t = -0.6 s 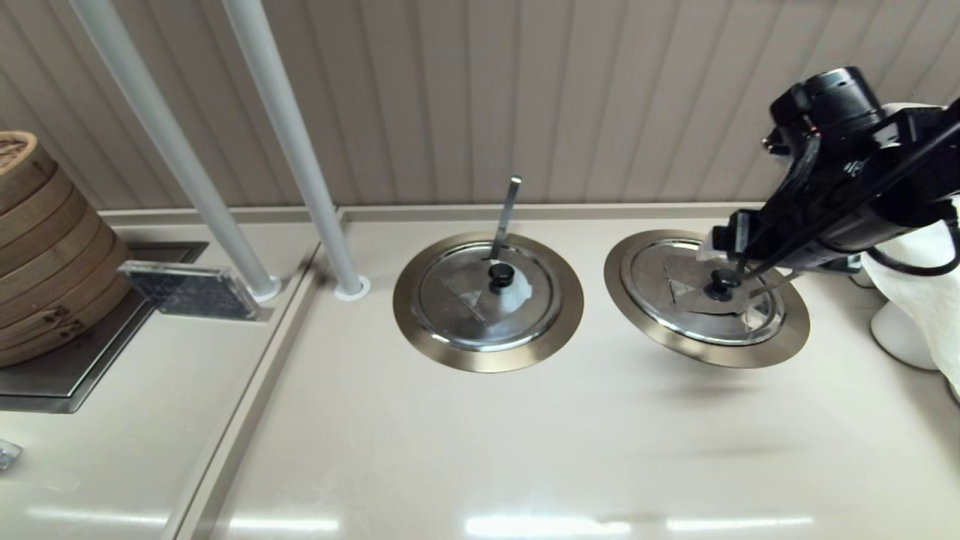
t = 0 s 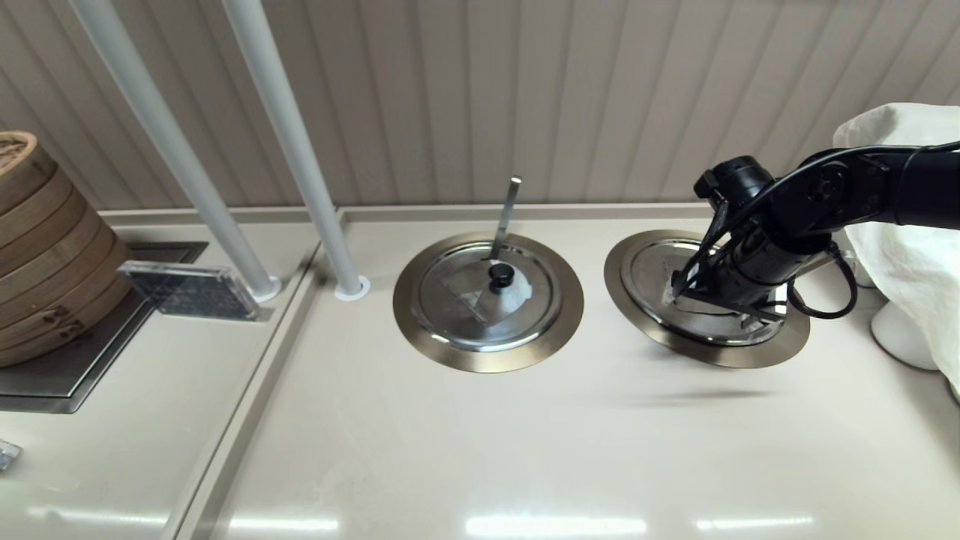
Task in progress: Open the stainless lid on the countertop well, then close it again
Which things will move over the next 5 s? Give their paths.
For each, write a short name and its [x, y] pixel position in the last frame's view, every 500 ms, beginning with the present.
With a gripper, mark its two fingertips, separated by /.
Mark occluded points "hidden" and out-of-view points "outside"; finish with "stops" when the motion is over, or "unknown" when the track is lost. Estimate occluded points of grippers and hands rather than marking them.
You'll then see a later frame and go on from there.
steel ladle handle: [797, 273] [797, 273] [797, 273] [797, 272] [793, 267] [782, 252] [770, 241] stops
robot's right gripper: [665, 303]/[740, 326] [713, 282]/[796, 309] [760, 283]/[846, 315] [738, 268]/[811, 298] [735, 249]/[802, 274] [716, 234]/[778, 257] [699, 235]/[758, 254] [677, 237]/[735, 252] [691, 236]/[751, 252] [689, 256]/[755, 269] [735, 220]/[815, 235]

